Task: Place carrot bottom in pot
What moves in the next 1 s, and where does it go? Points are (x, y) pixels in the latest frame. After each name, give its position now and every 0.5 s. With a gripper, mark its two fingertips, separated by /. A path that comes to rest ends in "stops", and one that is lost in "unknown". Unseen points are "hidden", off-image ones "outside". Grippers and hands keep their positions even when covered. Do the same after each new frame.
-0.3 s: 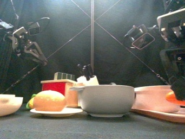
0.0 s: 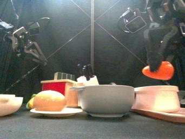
orange carrot bottom: (160, 71) (151, 77) (151, 81)
right gripper: (153, 72)/(158, 68) (147, 79)/(151, 76) (147, 83)/(151, 79)

